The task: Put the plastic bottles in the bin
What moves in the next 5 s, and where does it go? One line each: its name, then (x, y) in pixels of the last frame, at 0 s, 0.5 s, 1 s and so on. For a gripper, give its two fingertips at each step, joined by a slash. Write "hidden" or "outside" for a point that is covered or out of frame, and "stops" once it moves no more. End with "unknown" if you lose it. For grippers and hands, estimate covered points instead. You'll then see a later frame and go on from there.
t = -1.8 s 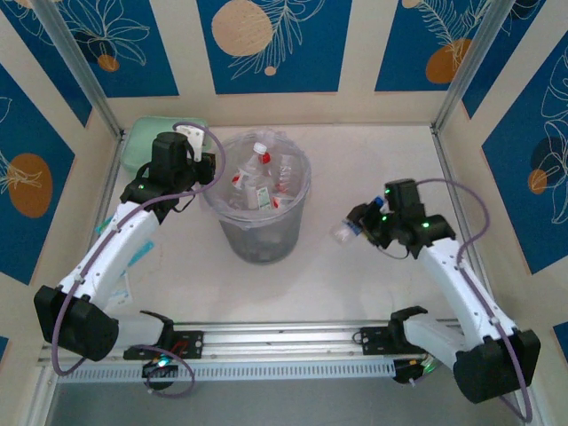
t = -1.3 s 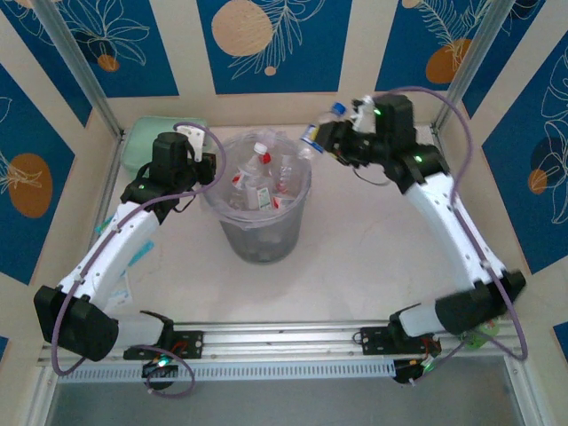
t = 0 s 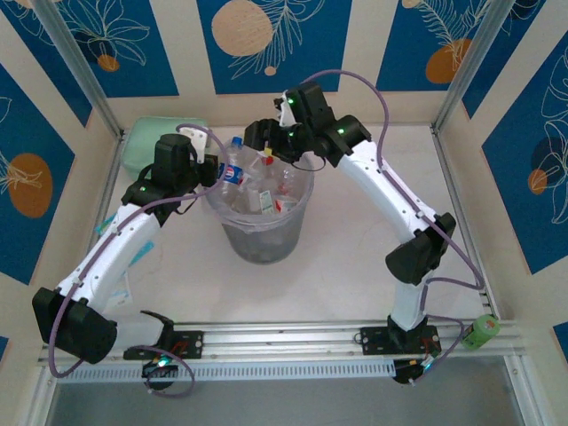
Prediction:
clear bottle with green band: hidden hidden hidden hidden hidden hidden hidden (325, 193) (360, 209) (360, 214) (358, 215)
robot's right gripper: (247, 142)/(266, 150) (233, 146)/(241, 148) (232, 154)/(239, 156) (297, 130)/(309, 136) (313, 174)/(334, 195) (295, 185)/(311, 208) (299, 180)/(310, 201) (342, 187)/(350, 203) (377, 195)/(389, 215) (373, 197)/(388, 223) (362, 201)/(375, 220)

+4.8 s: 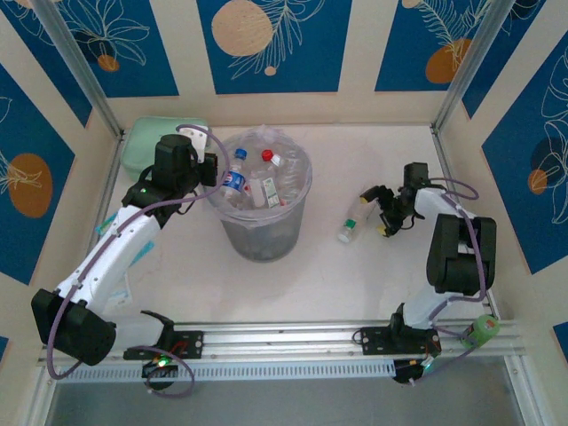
clear bottle with green band: (358, 215) (358, 214) (358, 214) (359, 207) (365, 170) (350, 138) (282, 145) (242, 164) (240, 177) (239, 185) (239, 186)
robot's right gripper: (363, 203)/(378, 227) (362, 199)/(375, 217) (354, 187)/(381, 201) (345, 194)/(367, 200) (363, 171)/(378, 179) (362, 119)/(373, 122) (265, 133)/(272, 128) (244, 158)/(252, 153) (238, 168)/(248, 163) (242, 184)/(267, 172) (249, 142)/(259, 137)

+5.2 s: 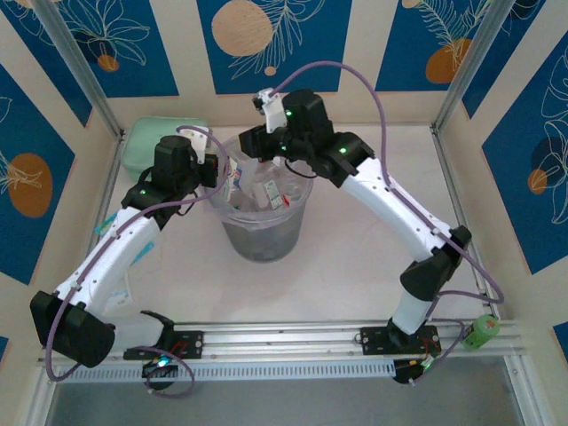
Pepsi bottle with blue cap: (235, 177) (236, 169) (238, 165) (239, 164) (244, 163) (250, 162) stops
clear bottle with green band: (239, 186) (240, 195) (240, 198) (239, 199) (240, 197) (241, 193) stops
robot's left gripper: (212, 158)/(213, 158) (212, 158)/(212, 158) (212, 158)/(212, 158) (219, 156)/(219, 156) (223, 157)/(223, 157) (241, 153)/(241, 153) (237, 155)/(241, 155) (187, 161)/(202, 160) (148, 210)/(181, 202) (158, 205)/(190, 203) (164, 204)/(196, 204)
robot's right gripper: (240, 139)/(248, 136) (229, 183)/(234, 181) (249, 152)/(268, 148) (295, 130)/(308, 129) (282, 161)/(292, 160) (343, 134)/(362, 137) (359, 142)/(376, 148) (359, 148)/(381, 155) (365, 195)/(395, 201) (369, 206)/(398, 211) (364, 200)/(393, 202)

